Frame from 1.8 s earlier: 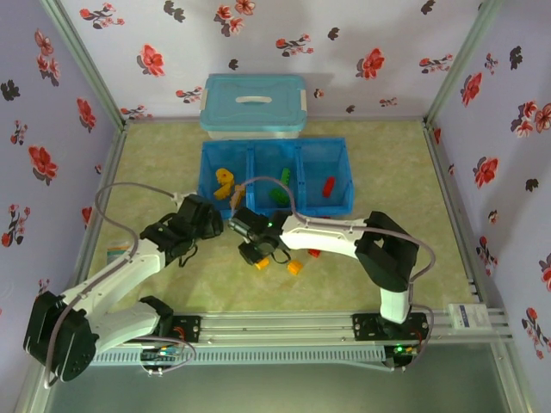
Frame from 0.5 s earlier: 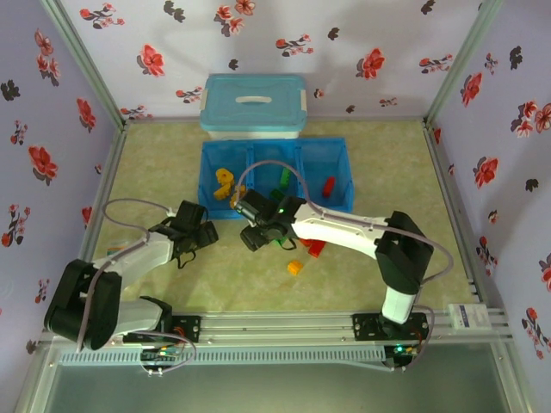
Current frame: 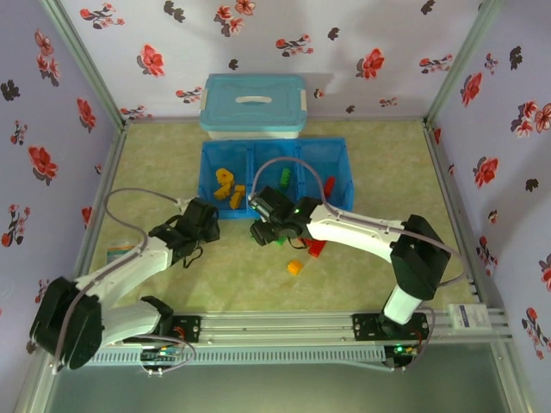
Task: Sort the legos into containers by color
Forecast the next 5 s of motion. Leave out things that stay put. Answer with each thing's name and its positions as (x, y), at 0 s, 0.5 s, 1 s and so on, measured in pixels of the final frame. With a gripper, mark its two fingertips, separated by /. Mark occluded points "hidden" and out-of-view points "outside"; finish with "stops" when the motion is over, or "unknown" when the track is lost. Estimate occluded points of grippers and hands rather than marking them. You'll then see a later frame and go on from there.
square yellow brick: (294, 268) (294, 268) (294, 268) hidden hidden hidden (227, 173) stops
robot's left gripper: (200, 228)/(210, 225) (215, 185)/(231, 182) (207, 185)/(233, 180) (201, 200)/(227, 196) (195, 209)/(221, 204) (189, 220)/(212, 214) (201, 231)/(223, 226) (231, 230)/(252, 230) (248, 228)/(266, 228) (251, 233)/(260, 233) (266, 196)/(275, 197)
robot's right gripper: (260, 231)/(275, 222) (275, 228)/(294, 219) (287, 258)/(309, 247) (288, 275)/(303, 267) (279, 262)/(286, 258) (233, 193)/(240, 189) (233, 188)/(260, 172) (266, 201)/(295, 187) (295, 207)/(326, 199) (299, 208)/(329, 201) (310, 202)/(341, 199)

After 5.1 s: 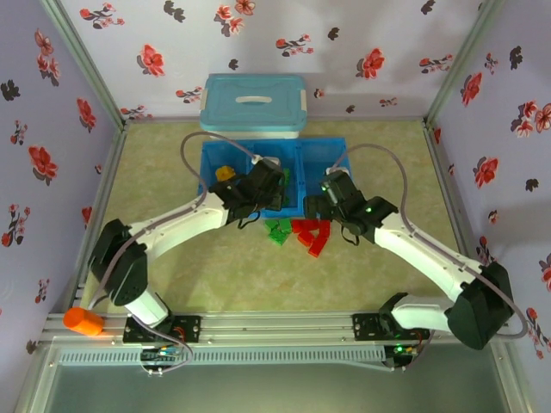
rounded red brick: (306, 238) (306, 238) (306, 238) hidden hidden hidden hidden hidden hidden (320, 176) (320, 176)
robot's left gripper: (269, 191)/(278, 192) (264, 175)/(288, 178) (252, 183)/(274, 185) (241, 207)/(261, 209) (233, 217)/(251, 217) (233, 218)/(251, 218) (233, 219)/(250, 219) (242, 220)/(258, 221) (246, 227)/(265, 228) (259, 233)/(281, 236) (269, 232)/(290, 235)
robot's right gripper: (312, 203)/(344, 201) (318, 213)/(350, 212) (312, 227)/(341, 226) (300, 244)/(324, 241) (297, 243)/(316, 236) (296, 244)/(311, 237) (297, 243)/(304, 239) (311, 189)/(320, 187) (305, 182)/(333, 178) (315, 199)/(343, 196) (318, 205)/(347, 203)

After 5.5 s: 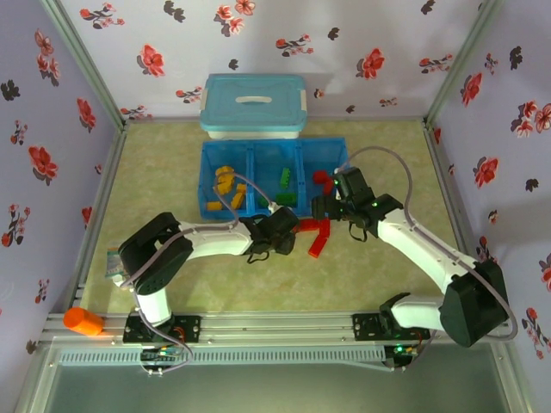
small green brick: hidden hidden hidden (271, 225) hidden hidden hidden hidden hidden hidden (269, 165)
robot's left gripper: (276, 238)/(288, 241) (274, 211)/(287, 214) (262, 172)/(287, 174) (261, 212)/(279, 215) (262, 222)/(278, 225) (265, 223)/(279, 226) (266, 222)/(275, 224) (264, 204)/(273, 206) (263, 178)/(272, 179) (258, 169)/(282, 171) (266, 192)/(287, 195)
robot's right gripper: (319, 206)/(348, 204) (319, 211)/(348, 210) (318, 215)/(346, 215) (316, 218)/(344, 218) (313, 219)/(341, 219) (313, 219)/(340, 219) (312, 220)/(340, 220) (312, 218)/(340, 218) (316, 223)/(344, 223) stops

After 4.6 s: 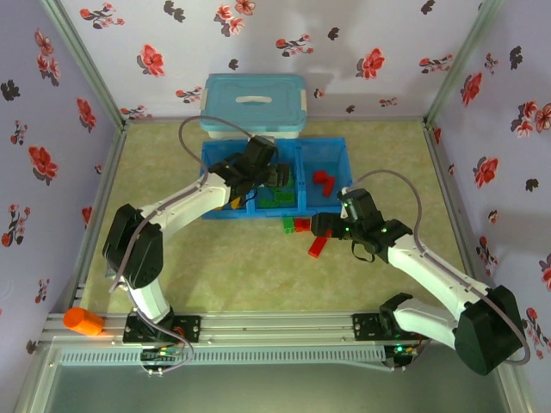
green brick: (288, 225) (288, 225) (288, 225) hidden hidden hidden hidden hidden hidden (287, 164) (286, 164)
robot's left gripper: (258, 169)/(283, 172) (269, 201)/(288, 204) (276, 216)/(291, 218) (279, 221)/(292, 222) (268, 236)/(287, 238) (271, 235)/(291, 238) (277, 235)/(298, 238) (282, 240)/(291, 241) (269, 194)/(278, 194) (260, 168)/(285, 168) (249, 189)/(271, 190)
robot's right gripper: (316, 222)/(344, 223) (316, 223)/(343, 224) (315, 223)/(342, 224) (314, 223)/(342, 224) (312, 223)/(339, 224) (311, 223)/(338, 224) (311, 223)/(337, 224) (312, 221)/(339, 222) (313, 221)/(340, 222) (315, 230)/(342, 234) (311, 250)/(336, 254)

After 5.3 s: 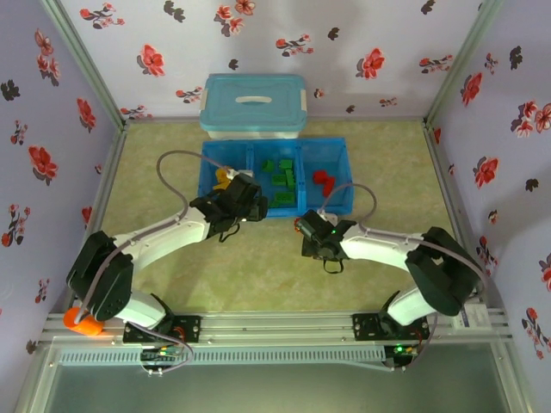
robot's left gripper: (240, 202)/(261, 203) (237, 205)/(256, 206) (236, 214)/(255, 214) (244, 223)/(262, 224) (261, 228)/(280, 231) (288, 223)/(306, 225) (290, 224)/(305, 226) (292, 225)/(298, 225) (292, 221)/(298, 222) (300, 206)/(306, 207) (314, 185)/(321, 186)
robot's right gripper: (310, 247)/(326, 250) (316, 254)/(325, 254) (318, 217)/(327, 217) (322, 181)/(332, 181) (315, 171)/(343, 173) (329, 196)/(356, 199) (331, 202)/(358, 205) (332, 201)/(358, 204) (334, 204)/(361, 208) (342, 214)/(371, 221) (344, 220)/(372, 228)

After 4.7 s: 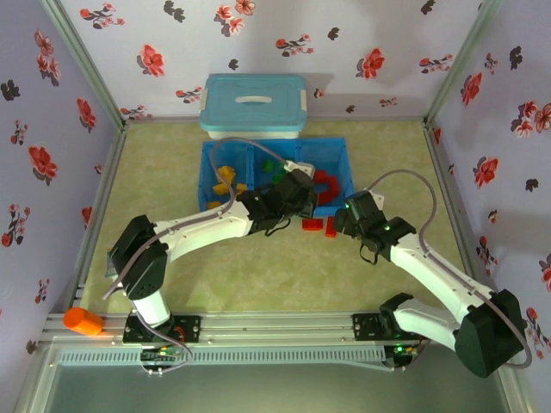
robot's left gripper: (306, 195)/(312, 197) (316, 180)/(323, 181) (309, 174)/(332, 181) (298, 183)/(318, 188) (279, 208)/(298, 213) (273, 223)/(291, 227) (273, 222)/(290, 225) (274, 221)/(291, 225) (274, 223)/(290, 227) (273, 225)/(289, 228) (273, 224)/(296, 229)
robot's right gripper: (343, 218)/(371, 226) (344, 221)/(373, 229) (345, 221)/(375, 230) (337, 226)/(364, 233) (329, 224)/(349, 228) (326, 229)/(339, 232) (329, 226)/(336, 228) (331, 208)/(339, 209) (322, 194)/(330, 195) (314, 189)/(334, 190) (316, 193)/(341, 194)

